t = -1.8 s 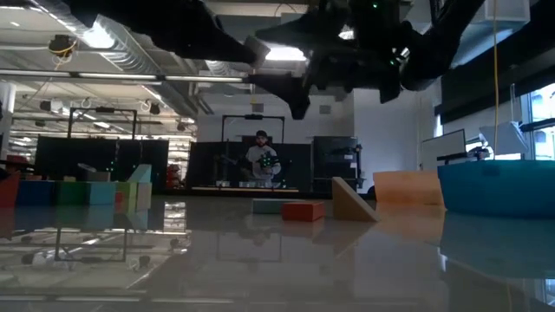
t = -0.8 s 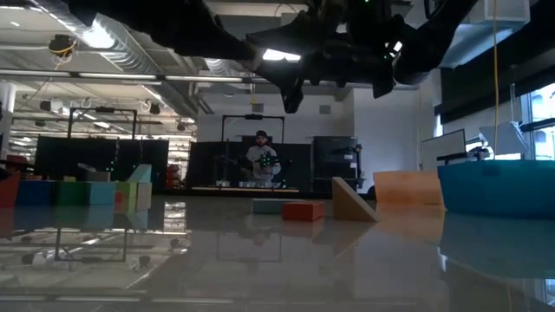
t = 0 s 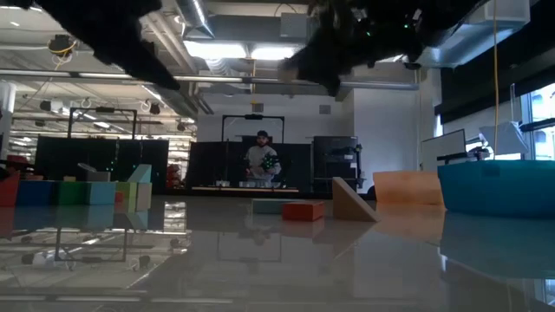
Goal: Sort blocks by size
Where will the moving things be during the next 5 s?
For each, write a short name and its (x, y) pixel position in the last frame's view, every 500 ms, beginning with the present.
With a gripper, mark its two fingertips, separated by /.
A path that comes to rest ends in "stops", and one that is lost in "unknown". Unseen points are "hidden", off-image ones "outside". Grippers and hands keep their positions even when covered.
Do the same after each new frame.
small natural wood block: (288, 71) (376, 138) (393, 152) (411, 167) hidden hidden hidden hidden hidden hidden hidden
light blue cube: (101, 193) (101, 193) (101, 193) (101, 193) (101, 193) (101, 193) (101, 193) (109, 194) (123, 194) (133, 195) (134, 195)
robot's left gripper: (178, 89)/(171, 83) (177, 117)/(176, 112) (188, 116)/(189, 112) (198, 117)/(201, 115) (199, 124)/(201, 124) (197, 108)/(199, 107) (108, 155)/(111, 156) (104, 169)/(103, 167) (111, 185)/(109, 185) (143, 162)/(133, 160) (151, 173)/(129, 179)
robot's right gripper: (286, 65)/(287, 76) (369, 141)/(376, 141) (397, 153)/(405, 152) (404, 174)/(412, 173) (400, 163)/(414, 163) (341, 102)/(344, 112) (324, 118)/(322, 128) stops

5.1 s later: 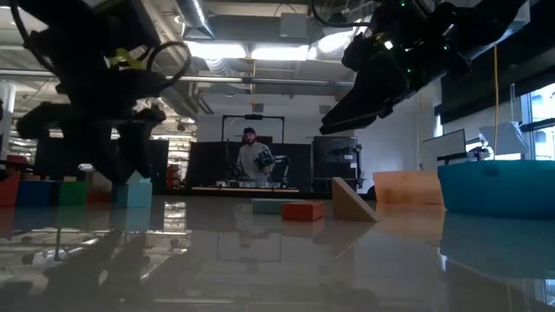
light blue cube: (134, 195) (137, 195) (190, 135) (234, 76) (235, 72) (235, 75) (232, 77) (234, 77) (258, 66) (330, 95) hidden
robot's left gripper: (148, 179)/(125, 186) (145, 198)/(127, 203) (183, 164)/(176, 164) (237, 79)/(235, 73) (240, 79)/(237, 66) (242, 81)/(238, 68) (241, 82)/(238, 70) (239, 87)/(235, 74) (226, 85)/(220, 65) (166, 138)/(173, 136) (165, 141)/(172, 139)
robot's right gripper: (323, 122)/(321, 132) (323, 122)/(321, 132) (320, 116)/(318, 126) (304, 76)/(297, 77) (278, 73)/(271, 56) (242, 89)/(232, 67) (236, 91)/(229, 72) (230, 94)/(225, 82) (241, 84)/(238, 74) (335, 92)/(335, 88) (397, 152)/(403, 151)

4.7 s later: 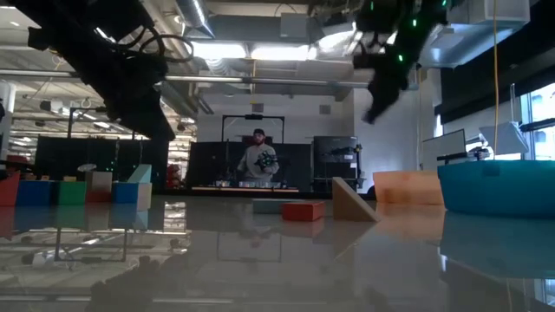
blue cube: (125, 192) (125, 192) (125, 192) (124, 192) (123, 192) (155, 163) (186, 133) (218, 93) (245, 52) (261, 32) (270, 22)
natural wood rectangular block: (99, 181) (99, 181) (99, 181) (92, 181) (80, 180) hidden hidden hidden hidden hidden hidden
robot's left gripper: (165, 141)/(173, 139) (165, 141)/(173, 139) (145, 155)/(153, 153) (126, 177)/(133, 179) (118, 187)/(124, 190) (123, 197)/(127, 201) (164, 166)/(166, 165) (225, 97)/(229, 90) (256, 50)/(257, 36) (275, 33)/(274, 16) (279, 29)/(278, 11)
robot's right gripper: (372, 123)/(375, 120) (400, 162)/(407, 160) (394, 163)/(406, 162) (367, 155)/(375, 154) (367, 154)/(373, 154) (361, 153)/(368, 152) (328, 145)/(332, 147) (276, 69)/(278, 75) (271, 35)/(275, 30) (256, 36)/(263, 29) (249, 34)/(256, 27)

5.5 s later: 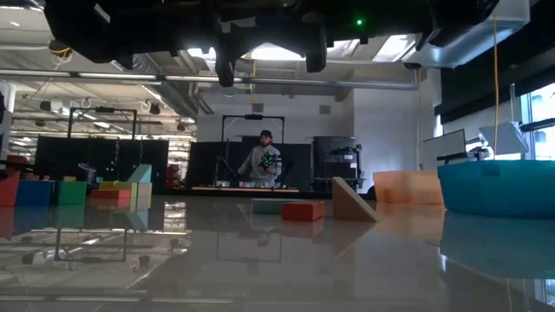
blue cube: (270, 21) (295, 23) (321, 26) (359, 79) (394, 137) (397, 163) hidden hidden hidden hidden hidden
robot's left gripper: (279, 29)/(278, 11) (277, 37)/(274, 7) (240, 80)/(243, 67) (215, 122)/(220, 116) (215, 122)/(220, 117) (214, 122)/(219, 117) (204, 131)/(208, 127) (150, 143)/(155, 137) (94, 172)/(103, 172) (75, 187)/(84, 191) (62, 197)/(68, 201)
robot's right gripper: (252, 31)/(257, 23) (255, 36)/(260, 29) (304, 38)/(308, 32) (364, 95)/(369, 91) (391, 150)/(398, 150) (394, 168)/(402, 168) (383, 158)/(394, 158) (358, 122)/(363, 125) (356, 124)/(359, 127) stops

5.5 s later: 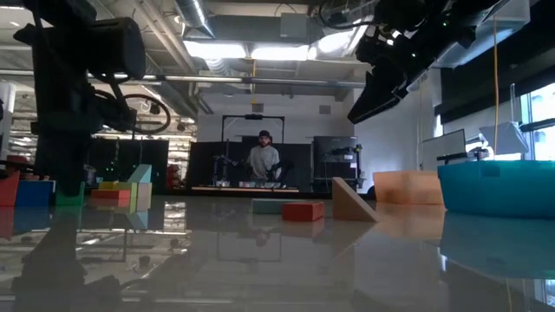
green cube: (69, 193) (166, 146) (236, 75) (264, 55) (270, 48) (274, 26) (276, 24) (276, 25) (288, 35) (343, 71) (382, 107)
robot's left gripper: (70, 195)/(71, 196) (173, 144)/(174, 139) (240, 77)/(241, 66) (268, 63)/(270, 49) (273, 52)/(275, 37) (277, 30)/(277, 12) (278, 29)/(278, 12) (278, 31)/(278, 13) (247, 57)/(247, 35) (178, 119)/(184, 112) (180, 120)/(186, 113)
robot's right gripper: (350, 119)/(353, 122) (332, 96)/(330, 104) (294, 74)/(290, 73) (275, 64)/(276, 55) (272, 52)/(274, 44) (262, 31)/(266, 23) (262, 26)/(266, 17) (263, 29)/(265, 22) (271, 36)/(274, 30) (340, 77)/(344, 69) (389, 130)/(394, 126)

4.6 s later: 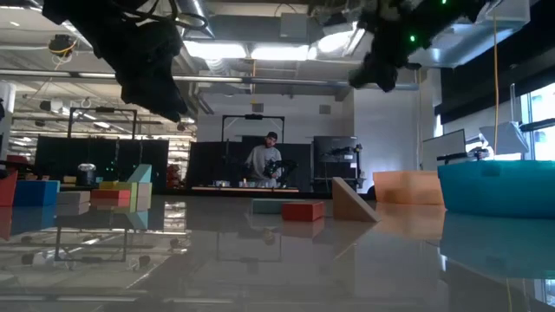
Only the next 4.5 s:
green cube: (356, 79) (389, 114) (415, 141) hidden hidden hidden hidden hidden hidden hidden
dark blue block: (35, 193) (35, 193) (35, 193) (35, 193) (35, 193) (34, 193) (33, 193) (73, 169) (113, 145) (218, 78)
robot's left gripper: (179, 120)/(185, 113) (180, 120)/(186, 113) (180, 120)/(186, 112) (168, 127)/(173, 120) (96, 165)/(97, 165) (60, 182)/(50, 186) (40, 190)/(26, 197) (33, 196)/(23, 200) (121, 147)/(117, 148) (225, 77)/(222, 77)
robot's right gripper: (352, 86)/(356, 79) (396, 138)/(401, 135) (405, 145)/(415, 144) (387, 140)/(399, 142) (370, 133)/(379, 136) (370, 133)/(379, 136) (370, 133)/(379, 136) (370, 133)/(379, 136) (344, 97)/(347, 109) (308, 86)/(309, 107)

